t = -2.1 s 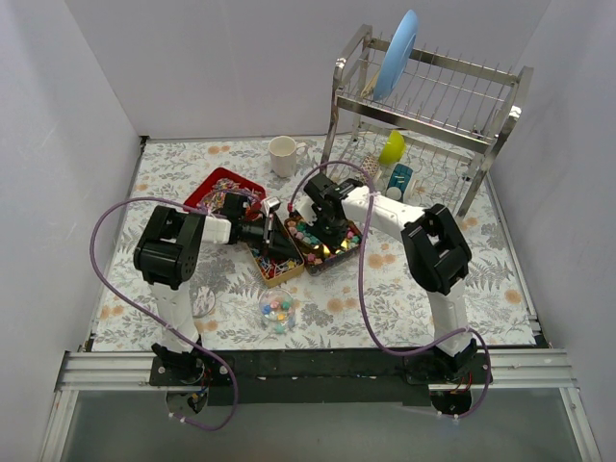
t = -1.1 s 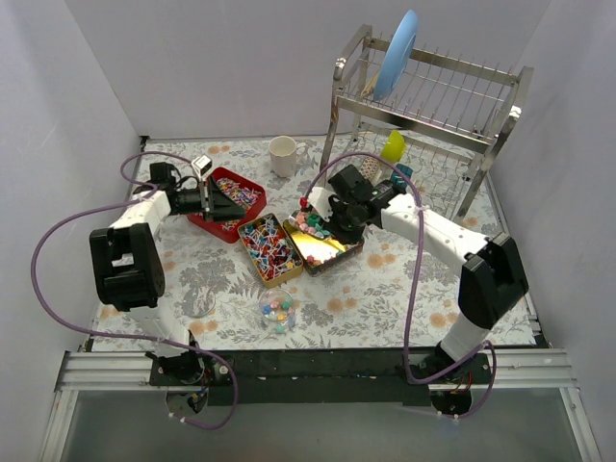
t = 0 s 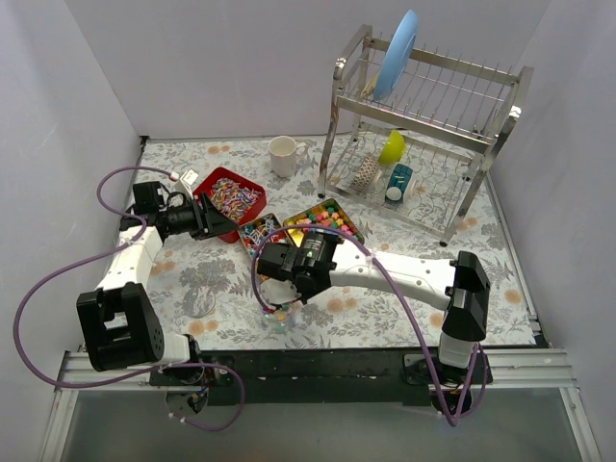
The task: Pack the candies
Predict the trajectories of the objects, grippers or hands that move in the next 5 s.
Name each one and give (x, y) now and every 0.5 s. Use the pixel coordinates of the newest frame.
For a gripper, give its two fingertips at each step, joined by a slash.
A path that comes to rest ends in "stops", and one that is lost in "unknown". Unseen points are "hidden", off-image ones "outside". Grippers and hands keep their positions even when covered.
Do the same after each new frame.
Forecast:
metal scoop: (288, 300) (282, 278) (276, 256) (271, 234) (276, 227) (282, 222) stops
robot's left gripper: (232, 229)/(238, 226) (235, 226)/(241, 225) (251, 230)/(256, 233) (256, 226)/(259, 225) (260, 223)/(260, 223) stops
robot's right gripper: (331, 269)/(329, 266) (332, 254)/(330, 252) (325, 231)/(325, 228) (311, 235)/(312, 232) (309, 232)/(310, 223) (326, 227)/(329, 209) (309, 226)/(310, 205) (307, 227)/(307, 214) (304, 230)/(304, 218) (303, 227)/(303, 219) (301, 225)/(301, 219)

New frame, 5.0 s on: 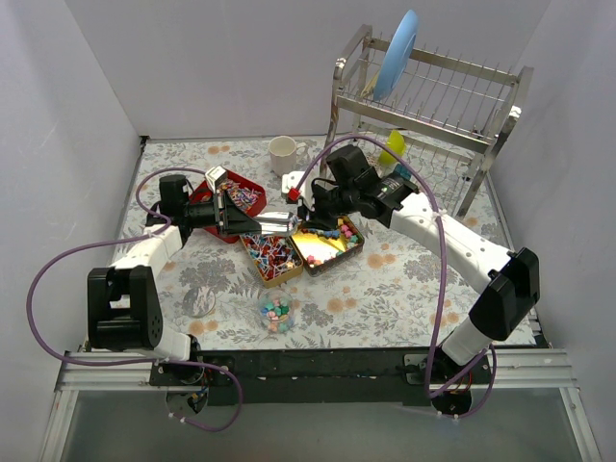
gold tin of lollipops: (270, 250) (270, 250) (270, 250) (270, 250) (270, 251) (267, 253) (267, 257) (272, 260) (272, 260) (272, 260) (282, 266)
square tin of colourful candies: (323, 237) (323, 237) (323, 237) (323, 237) (324, 236) (328, 234) (333, 232) (339, 234) stops
metal scoop: (282, 223) (287, 225) (318, 225) (342, 224) (346, 229) (347, 230) (348, 230) (343, 229) (318, 221) (315, 241) (315, 256)
robot's left gripper: (262, 227)/(262, 226) (264, 229)/(265, 227) (251, 233)/(258, 234) (260, 252)/(261, 269) (258, 259)/(255, 272) (272, 275)/(271, 278) (297, 277)/(297, 279) (306, 256)/(308, 266) (240, 240)/(240, 239) (233, 250)/(233, 250) (251, 264)/(252, 264)
robot's right gripper: (300, 226)/(300, 219) (300, 225)/(300, 223) (340, 228)/(341, 225) (363, 228)/(364, 226) (367, 234)/(368, 231) (368, 235)/(369, 233) (369, 236)/(370, 234) (368, 235)/(369, 232) (335, 215)/(335, 212) (334, 233)/(334, 231) (329, 241)/(329, 239)

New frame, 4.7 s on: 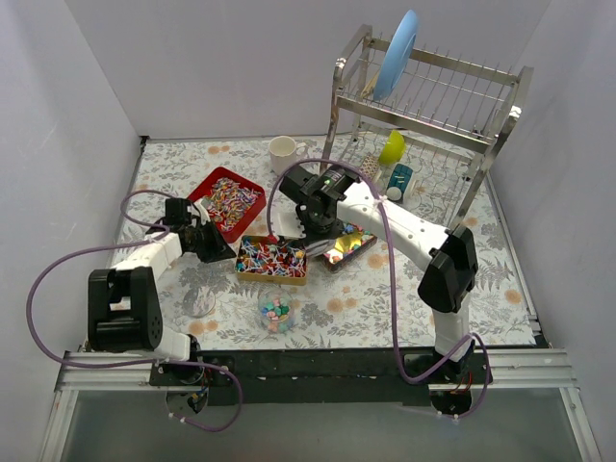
gold tin of lollipops: (272, 260) (286, 269) (295, 274) (298, 274) (299, 274) (300, 271) (300, 269) (303, 268) stops
metal scoop: (315, 248) (315, 259) (317, 267) (318, 270) (311, 272) (300, 271) (295, 268) (296, 266) (302, 262) (302, 258) (297, 270)
robot's left gripper: (235, 255)/(236, 254) (255, 266)/(256, 265) (255, 270)/(256, 269) (261, 286)/(262, 286) (268, 288)/(268, 288) (269, 287)/(270, 287) (263, 273)/(264, 272) (260, 257)/(263, 255) (248, 238)/(251, 235) (241, 234)/(244, 230) (231, 234)/(235, 230)
robot's right gripper: (333, 236)/(332, 234) (331, 242)/(331, 240) (341, 246)/(340, 243) (344, 255)/(342, 253) (334, 269)/(333, 267) (315, 268)/(314, 266) (318, 273)/(318, 271) (317, 271)/(317, 268) (328, 266)/(328, 263) (333, 255)/(333, 252) (332, 268)/(332, 266)

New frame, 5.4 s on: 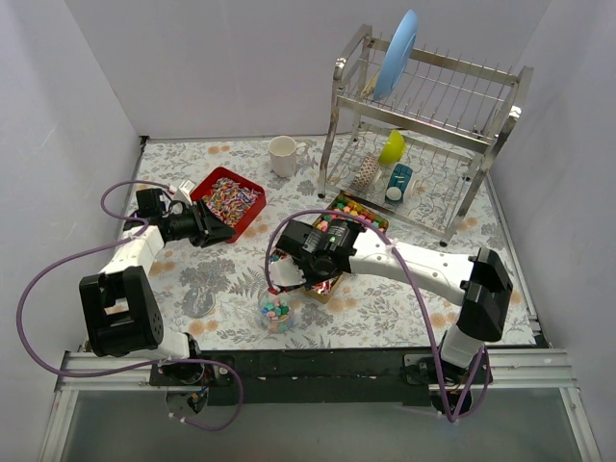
red candy tray: (224, 204) (224, 204) (224, 204) (224, 204) (224, 204) (224, 204) (224, 204) (224, 204) (226, 205) (238, 227) (257, 250)
gold tin of lollipops: (308, 268) (308, 268) (308, 268) (308, 268) (308, 268) (314, 272) (336, 284) (343, 288) stops
metal scoop: (292, 280) (287, 293) hidden hidden (318, 212) (348, 183) (349, 179) (346, 173) (341, 168) stops
robot's left gripper: (232, 235)/(235, 231) (231, 234)/(236, 229) (228, 233)/(235, 227) (225, 225)/(233, 219) (251, 238)/(257, 239) (270, 260)/(276, 261) (295, 281)/(300, 282) (262, 236)/(272, 239) (248, 210)/(259, 213) (256, 236)/(257, 237) (267, 278)/(268, 280)
robot's right gripper: (328, 265)/(327, 262) (325, 258)/(323, 255) (325, 259)/(323, 257) (324, 254)/(322, 252) (365, 210)/(365, 207) (387, 191)/(388, 188) (383, 189)/(384, 186) (387, 182)/(388, 180) (372, 180)/(373, 177) stops

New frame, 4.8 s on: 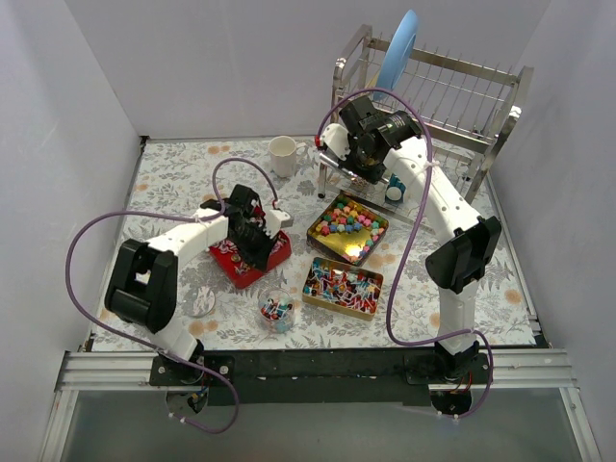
red candy tray: (249, 250) (265, 249) (269, 248) stops
metal scoop: (340, 167) (340, 171) (335, 176) (309, 211) (297, 223) (290, 226) (291, 229) (291, 235) (285, 241) hidden hidden
robot's left gripper: (265, 268)/(266, 270) (269, 278)/(269, 279) (280, 234)/(286, 248) (272, 213)/(277, 209) (274, 214)/(277, 211) (274, 224)/(276, 221) (230, 216)/(232, 213) (226, 265)/(227, 264) (237, 287)/(238, 286) (246, 287)/(246, 286) (249, 285)/(249, 284)
robot's right gripper: (372, 180)/(373, 177) (372, 182)/(373, 180) (371, 190)/(372, 188) (344, 221)/(344, 218) (330, 219)/(330, 216) (318, 223)/(318, 220) (318, 226)/(317, 223) (317, 211)/(316, 209) (303, 212)/(301, 210) (291, 233)/(290, 231) (279, 230)/(277, 229)

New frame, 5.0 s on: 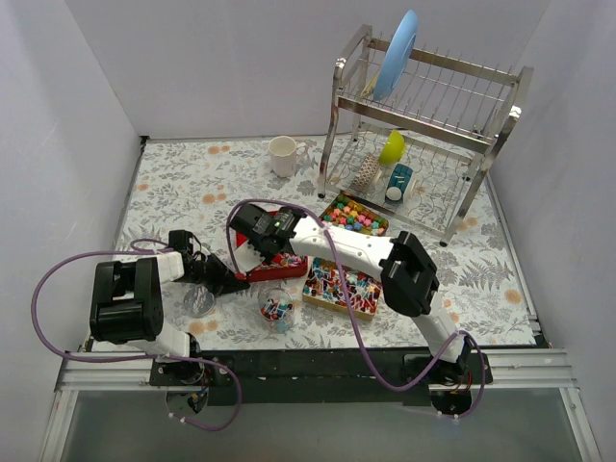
red candy tray: (270, 245) (271, 246) (271, 246) (271, 246) (271, 246) (275, 247) (265, 249) (267, 246) (265, 247) (251, 244) (242, 244)
metal scoop: hidden hidden (286, 252) (286, 252) hidden hidden (269, 256) (266, 248) (263, 250) (249, 253) (242, 254)
robot's left gripper: (249, 285)/(249, 284) (249, 285)/(249, 284) (249, 285)/(249, 284) (248, 284)/(249, 283) (249, 284)/(249, 283) (249, 285)/(250, 284) (250, 284)/(251, 283) (249, 277)/(249, 276) (250, 278)/(251, 275) (242, 278)/(248, 262) (194, 237)/(194, 236)
robot's right gripper: (281, 228)/(279, 227) (297, 218)/(295, 216) (294, 222)/(292, 220) (297, 230)/(295, 228) (288, 230)/(286, 228) (292, 243)/(290, 241) (279, 242)/(277, 240) (281, 245)/(280, 243) (278, 252)/(278, 250) (264, 250)/(264, 248) (257, 257)/(257, 254)

